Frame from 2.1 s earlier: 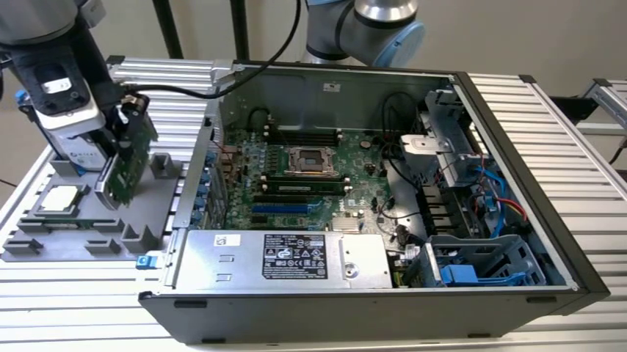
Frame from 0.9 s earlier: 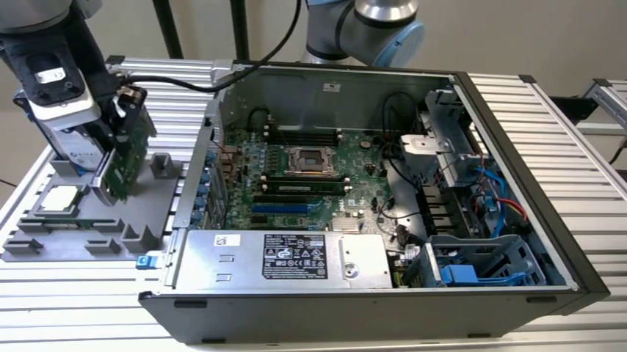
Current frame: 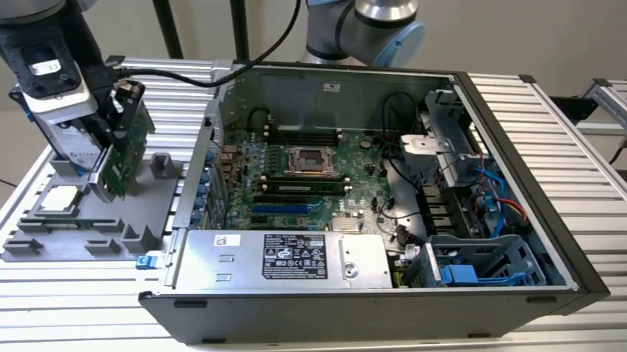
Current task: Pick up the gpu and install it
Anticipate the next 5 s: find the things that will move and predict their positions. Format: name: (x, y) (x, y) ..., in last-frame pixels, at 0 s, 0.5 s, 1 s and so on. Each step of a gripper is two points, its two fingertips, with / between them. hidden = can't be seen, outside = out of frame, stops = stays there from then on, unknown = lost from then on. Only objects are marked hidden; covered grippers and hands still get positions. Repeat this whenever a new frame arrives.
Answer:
green graphics card: (122, 154) (121, 151) (120, 148) (119, 146) (118, 144) (117, 142) (116, 140) (115, 138) (114, 135) (112, 132) (109, 128)
gripper: (117, 148)/(117, 148) (116, 146)/(116, 146) (115, 143)/(115, 143) (114, 141)/(114, 141) (113, 139)/(113, 139) (112, 138)/(112, 138) (111, 136)/(111, 136) (110, 134)/(110, 134) (108, 131)/(108, 131) (106, 127)/(106, 127) (104, 123)/(104, 123)

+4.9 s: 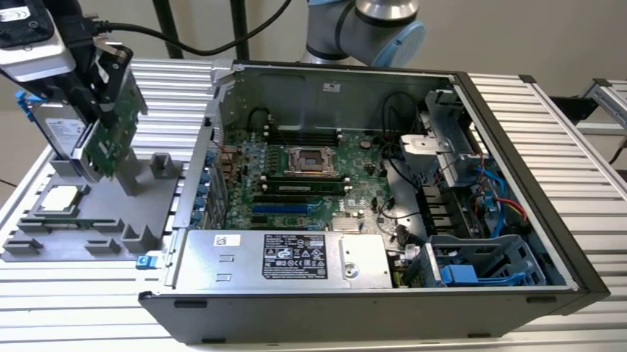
green graphics card: (110, 129) (108, 125) (106, 120) (103, 116) (100, 112) (98, 108) (96, 104) (95, 102) (98, 102) (106, 102) (115, 102)
gripper: (105, 124)/(105, 124) (102, 120)/(102, 120) (100, 116)/(100, 116) (97, 111)/(97, 111) (95, 106)/(95, 106) (92, 101)/(92, 101) (90, 97)/(90, 97) (88, 94)/(88, 94) (90, 93)/(90, 93) (99, 94)/(99, 94) (109, 94)/(109, 94)

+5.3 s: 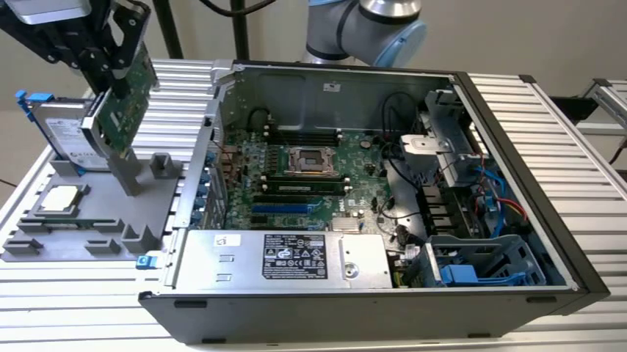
green graphics card: (121, 103) (129, 103) (137, 103) (145, 103) (153, 103) (161, 103) (169, 103) (177, 103) (186, 103) (196, 103) (205, 103)
gripper: (116, 94)/(116, 94) (125, 95)/(125, 95) (135, 95)/(135, 95) (142, 95)/(142, 95) (150, 95)/(150, 95) (159, 95)/(159, 95) (166, 94)/(166, 94) (176, 95)/(176, 95) (187, 95)/(187, 95) (198, 95)/(198, 95) (208, 95)/(208, 95)

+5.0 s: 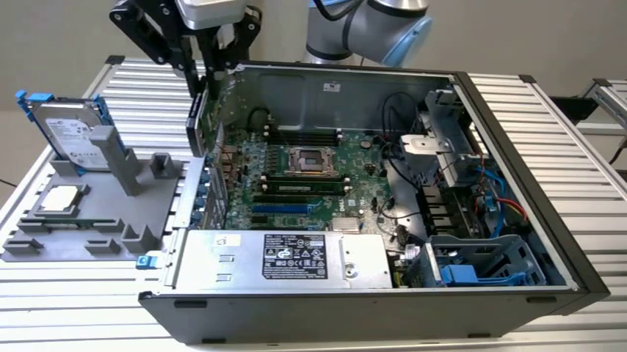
green graphics card: (205, 103) (213, 103) (221, 103) (230, 103) (239, 103) (248, 103) (258, 103) (267, 103) (275, 103) stops
gripper: (208, 95)/(208, 95) (217, 96)/(217, 96) (225, 96)/(225, 96) (232, 96)/(232, 96) (241, 96)/(241, 96) (251, 97)/(251, 97) (261, 97)/(261, 97) (271, 97)/(270, 97) (279, 97)/(279, 97) stops

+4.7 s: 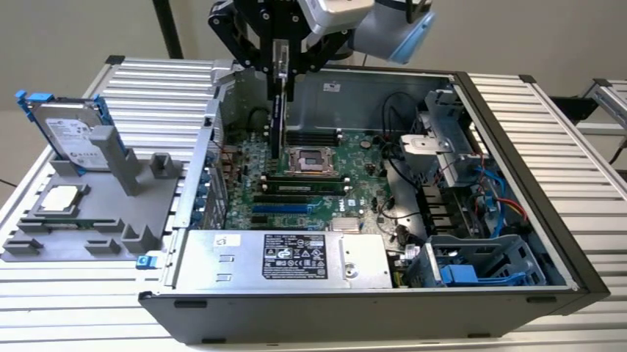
green graphics card: (279, 103) (279, 103) (279, 103) (279, 103) (286, 103) (292, 104) (294, 104) stops
gripper: (282, 97)/(282, 97) (282, 97)/(282, 97) (282, 97)/(282, 97) (283, 97)/(283, 97) (287, 98)/(287, 98) (294, 98)/(294, 98) (299, 98)/(299, 98) stops

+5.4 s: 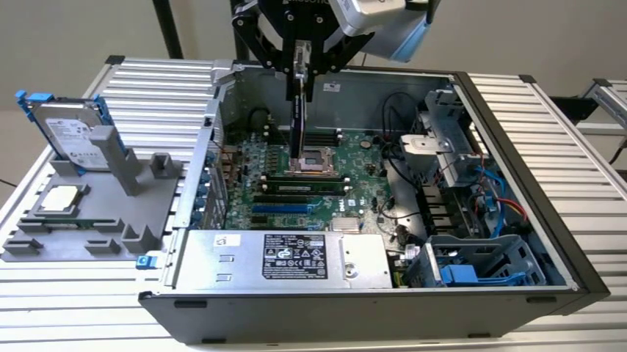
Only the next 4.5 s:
green graphics card: (299, 104) (299, 104) (300, 104) (304, 104) (311, 104) (315, 104) stops
gripper: (300, 98)/(300, 98) (300, 98)/(300, 98) (300, 98)/(300, 98) (304, 98)/(304, 98) (312, 98)/(312, 98) stops

